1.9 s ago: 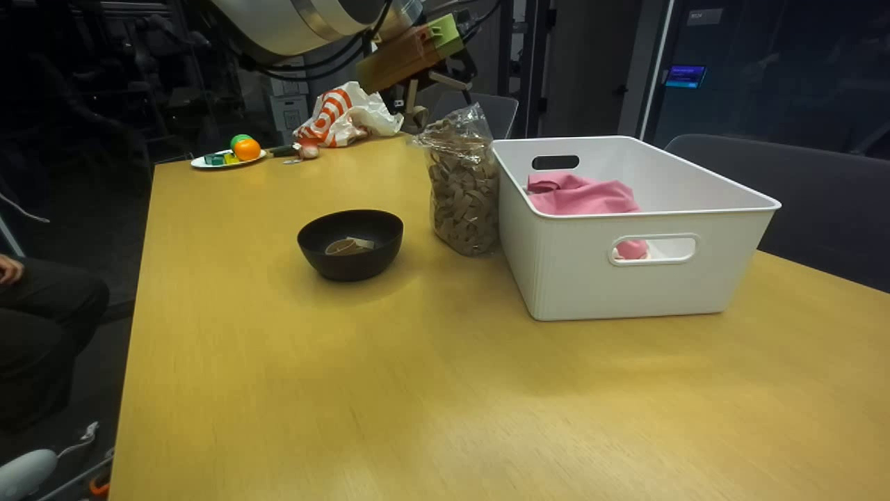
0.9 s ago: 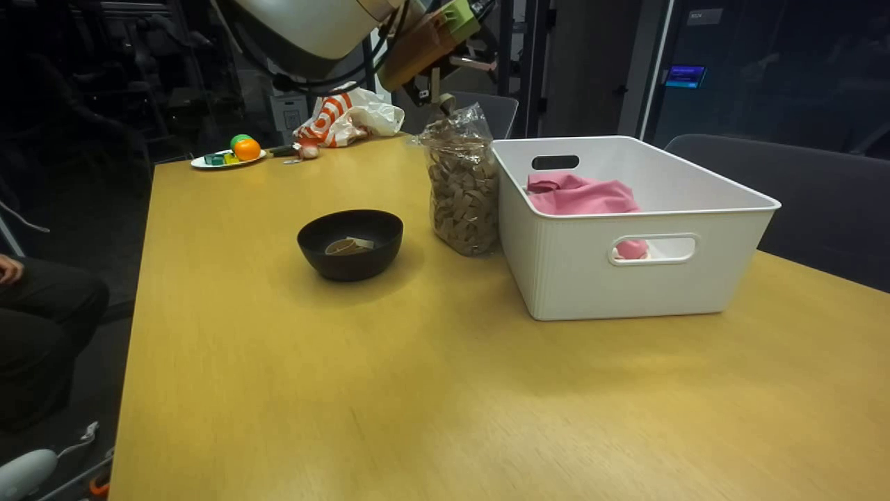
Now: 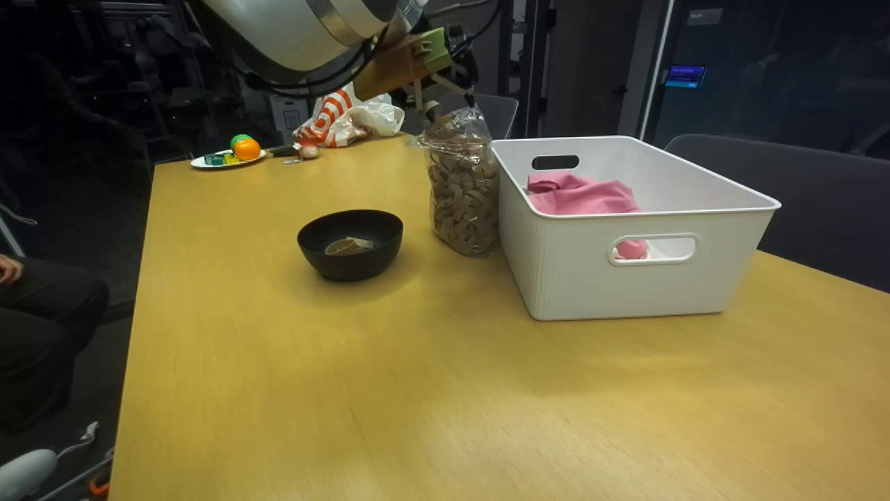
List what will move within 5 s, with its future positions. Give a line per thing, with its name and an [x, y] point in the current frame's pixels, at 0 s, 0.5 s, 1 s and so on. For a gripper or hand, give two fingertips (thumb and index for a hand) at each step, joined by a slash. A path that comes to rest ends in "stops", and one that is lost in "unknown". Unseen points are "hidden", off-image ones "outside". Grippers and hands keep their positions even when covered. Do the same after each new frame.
gripper: [471, 104]/[434, 118] [473, 100]/[427, 111] [483, 95]/[436, 108] [405, 126]/[359, 127] [428, 140]/[375, 142] [420, 173]/[365, 175] [404, 176]/[348, 179] [395, 183]/[340, 185] [377, 206]/[323, 205] [371, 221]/[319, 218] [365, 238]/[315, 234]

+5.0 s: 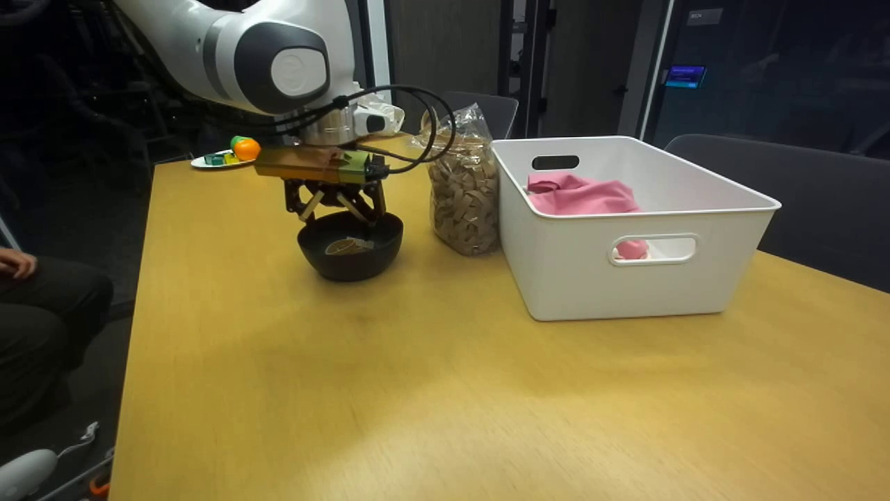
human hand: [33, 259]/[28, 276] [33, 259]/[28, 276] [33, 259]/[28, 276] [33, 259]/[28, 276] [33, 259]/[28, 276] [33, 259]/[28, 276] [33, 259]/[29, 275] [33, 256]/[40, 267] [35, 253]/[50, 259] stops
gripper: [365, 238]/[315, 234] [361, 251]/[311, 247] [367, 259]/[318, 255] [369, 262]/[335, 260] [361, 259]/[357, 259] [362, 259]/[356, 258] [363, 241]/[358, 241] [359, 239]/[350, 238] [367, 227]/[330, 223] [364, 236]/[316, 233] [380, 240]/[336, 243]

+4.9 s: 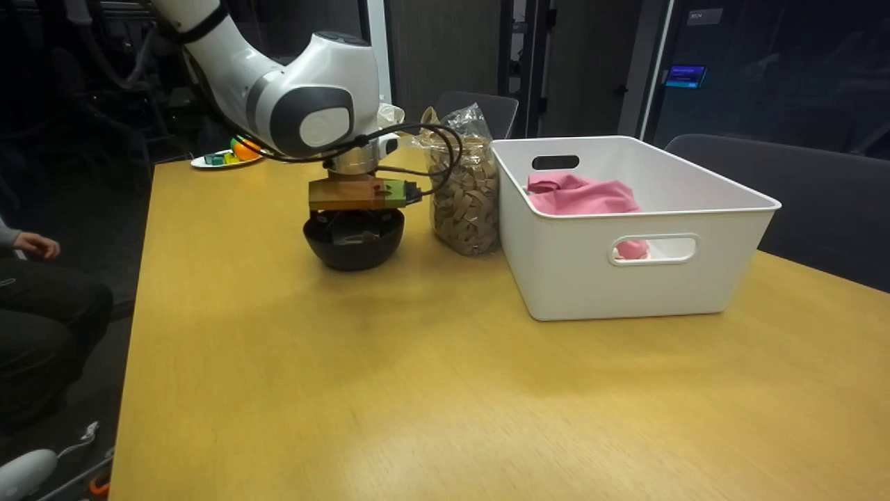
bunch of tan rubber bands: [356, 238] [361, 233] [361, 230] [361, 225] [364, 191] [376, 144] [411, 121] [438, 125] [446, 133] stops
human hand: [44, 252]/[54, 257] [44, 253]/[55, 259] [41, 256]/[45, 266] [38, 260]/[35, 273] stops
gripper: [379, 240]/[333, 242] [375, 241]/[354, 243] [369, 241]/[366, 241] [367, 228]/[363, 228] [369, 196]/[363, 196] [375, 145]/[371, 146] [408, 104]/[405, 106] [451, 115]/[446, 118] [469, 104]/[437, 121] [453, 98]/[403, 114] [401, 77]/[343, 83]

